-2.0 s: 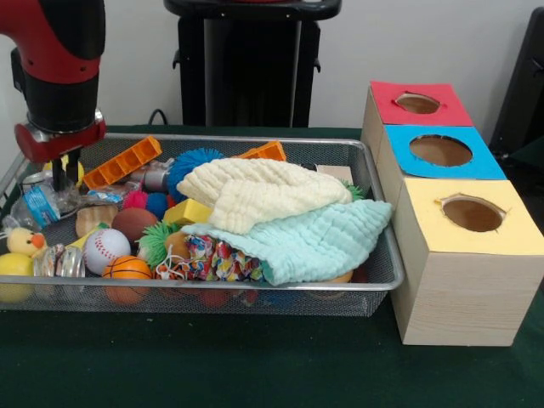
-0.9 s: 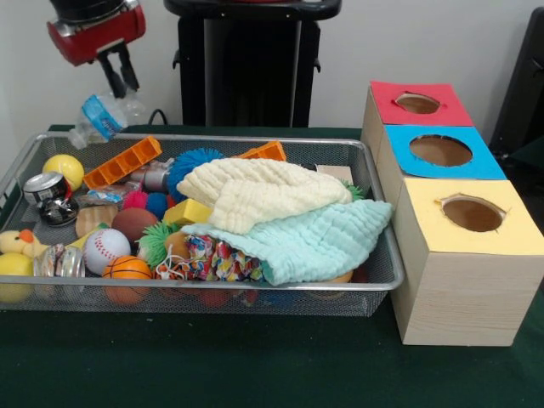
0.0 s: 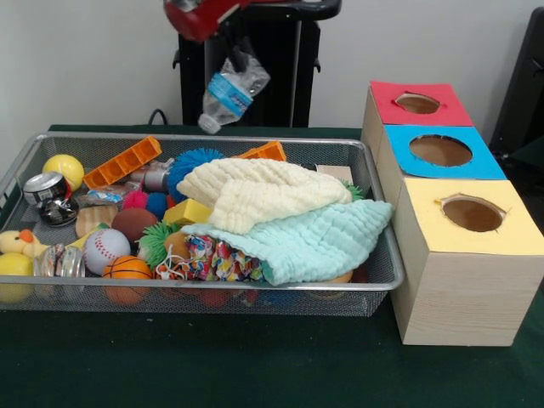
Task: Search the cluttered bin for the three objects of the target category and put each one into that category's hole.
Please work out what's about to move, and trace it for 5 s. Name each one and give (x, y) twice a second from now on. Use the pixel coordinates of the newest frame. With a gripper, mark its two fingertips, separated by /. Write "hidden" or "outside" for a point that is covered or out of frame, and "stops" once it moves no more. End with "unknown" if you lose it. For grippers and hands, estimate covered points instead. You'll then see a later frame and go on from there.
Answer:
clear plastic bottle with blue label: (233, 92) (299, 96) (380, 95) (432, 86) (450, 92) (434, 110) (429, 117) (435, 119) (443, 119) stops
gripper: (251, 67)/(251, 67) (315, 69)/(315, 69) (390, 68)/(390, 68) (444, 57)/(444, 57) (461, 65)/(461, 65) (446, 83)/(446, 83) (438, 92)/(438, 92) (445, 95)/(445, 95) (454, 93)/(454, 93) stops

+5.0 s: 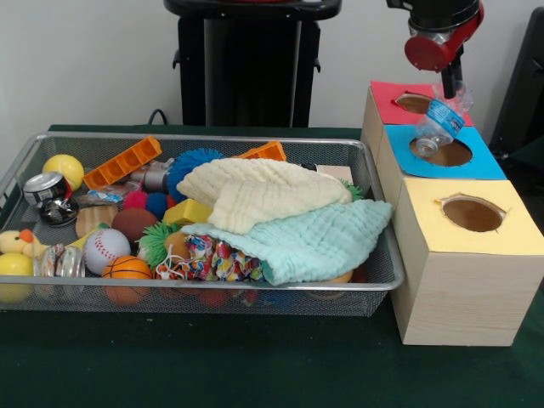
clear plastic bottle with blue label: (444, 119) (443, 125) (441, 150) hidden hidden hidden hidden hidden hidden hidden hidden
gripper: (454, 94)/(454, 94) (454, 93)/(454, 94) (461, 84)/(447, 103) (460, 84)/(447, 103) (432, 96)/(417, 113) (382, 101)/(365, 116) (284, 102)/(261, 114) (203, 105)/(177, 117) (179, 123)/(154, 136) (158, 152)/(133, 166) (133, 171)/(109, 184)

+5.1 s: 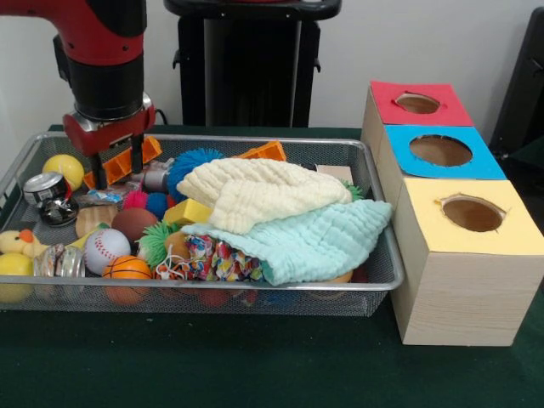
flattened clear plastic bottle: (107, 195) (107, 195) (107, 195) (107, 195) (107, 195) (105, 196) (104, 195) (110, 190) (114, 183) (111, 168) (117, 131)
gripper: (129, 178)/(104, 191) (127, 191)/(103, 204) (129, 189)/(107, 204) (104, 194)/(84, 210) (115, 203)/(97, 220) (123, 198)/(107, 216) (131, 192)/(116, 211) (122, 202)/(122, 202) (121, 201)/(121, 201) (111, 173)/(111, 174) (114, 133)/(114, 133)

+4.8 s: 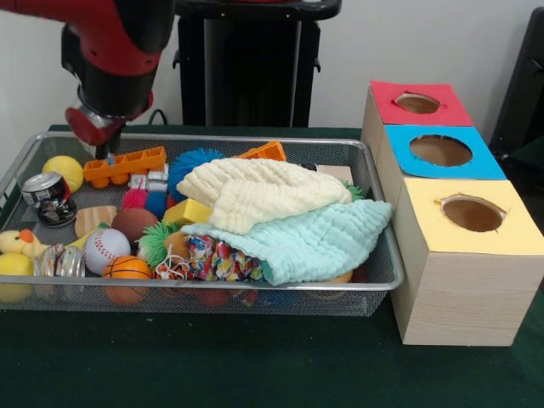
flattened clear plastic bottle: (107, 145) (132, 110) (165, 104) (205, 96) (290, 99) (403, 95) (421, 99) (415, 114) (420, 126) (430, 132) (432, 135)
gripper: (105, 152)/(104, 152) (133, 119)/(133, 119) (160, 102)/(159, 102) (208, 94)/(208, 94) (318, 92)/(318, 92) (425, 83)/(425, 83) (443, 89)/(443, 90) (433, 103)/(433, 103) (440, 118)/(440, 118) (453, 120)/(453, 121) (452, 127)/(452, 127)

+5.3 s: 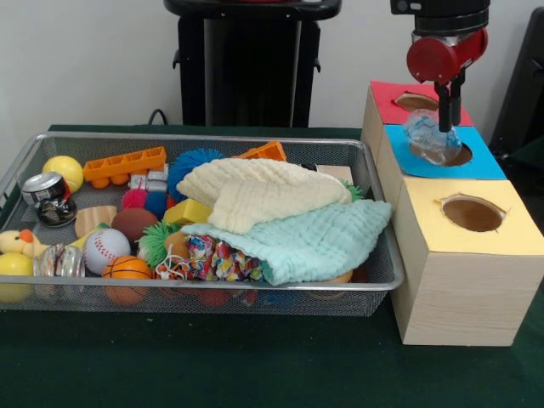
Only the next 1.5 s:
gripper: (451, 127)/(451, 128) (449, 123)/(435, 135) (443, 124)/(428, 136) (444, 124)/(429, 135)

